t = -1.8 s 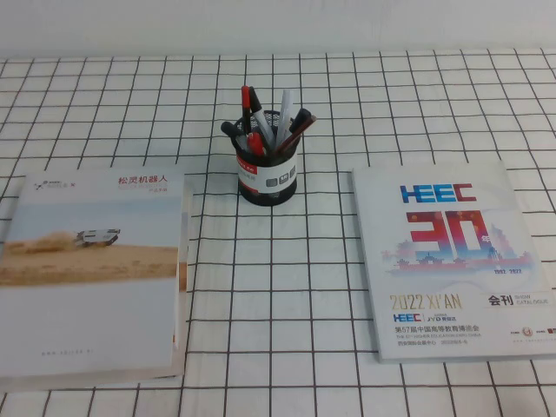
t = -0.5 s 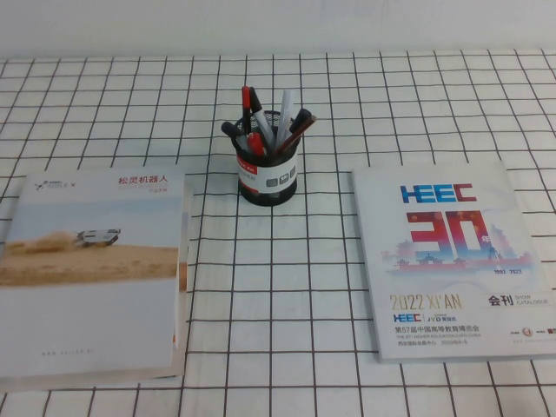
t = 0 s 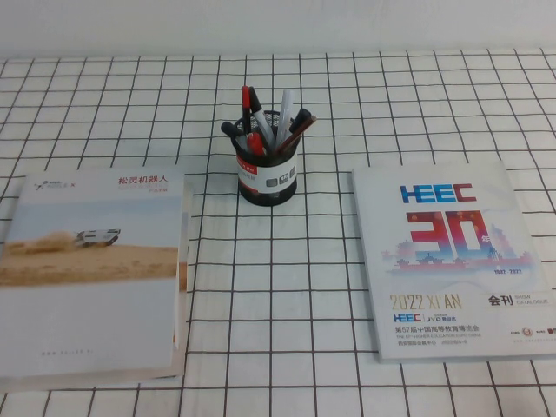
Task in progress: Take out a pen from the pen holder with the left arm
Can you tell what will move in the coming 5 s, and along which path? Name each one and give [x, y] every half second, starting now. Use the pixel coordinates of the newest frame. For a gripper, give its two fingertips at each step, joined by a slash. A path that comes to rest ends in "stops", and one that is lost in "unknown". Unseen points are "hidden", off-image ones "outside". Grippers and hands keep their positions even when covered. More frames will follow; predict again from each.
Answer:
black robot gripper: outside outside outside outside [119, 145]/[125, 152] [229, 143]/[236, 147] [267, 155]/[289, 169] [274, 126]/[310, 150] [284, 109]/[320, 134] [300, 115]/[326, 136] [302, 120]/[325, 140]

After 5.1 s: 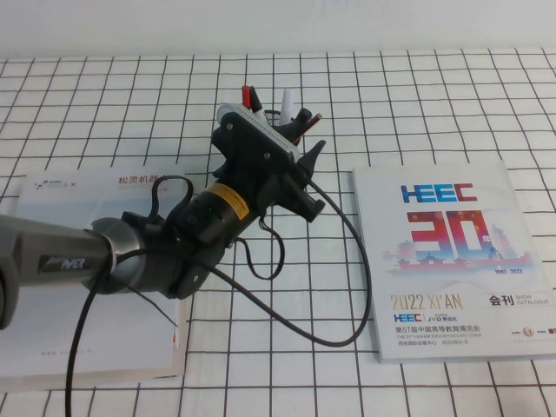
red and black pencil: [286, 148] [286, 148] [288, 148] [293, 146] [290, 123] [267, 88] [225, 121] [208, 217] [202, 285] [200, 291] [205, 289]
black mesh pen holder: [267, 160] [267, 160] [269, 160] [276, 162] stops
black robot gripper: [302, 121]/[325, 141] [303, 119]/[322, 134] [304, 116]/[320, 127] [305, 111]/[320, 113] [303, 85]/[314, 90] [277, 36]/[290, 45] [232, 55]/[246, 62] [215, 145]/[228, 149] [208, 214]/[219, 216] [205, 225]/[216, 227] [206, 229]/[224, 231]

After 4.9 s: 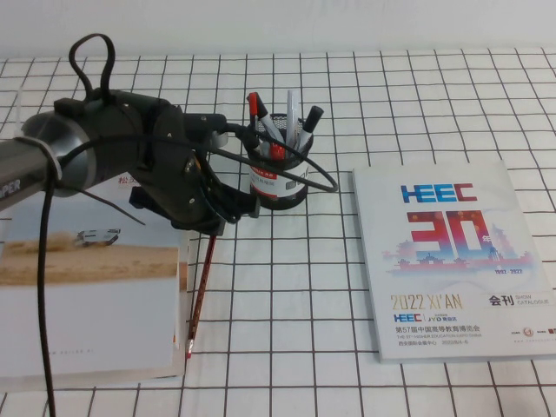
red and black pencil: [202, 289] [217, 289] stops
black robot gripper: [209, 230]/[221, 231] [193, 226]/[236, 231] [130, 216]/[153, 225] [65, 227]/[73, 238] [34, 269]/[44, 278] [19, 286]/[30, 295] outside outside outside outside outside

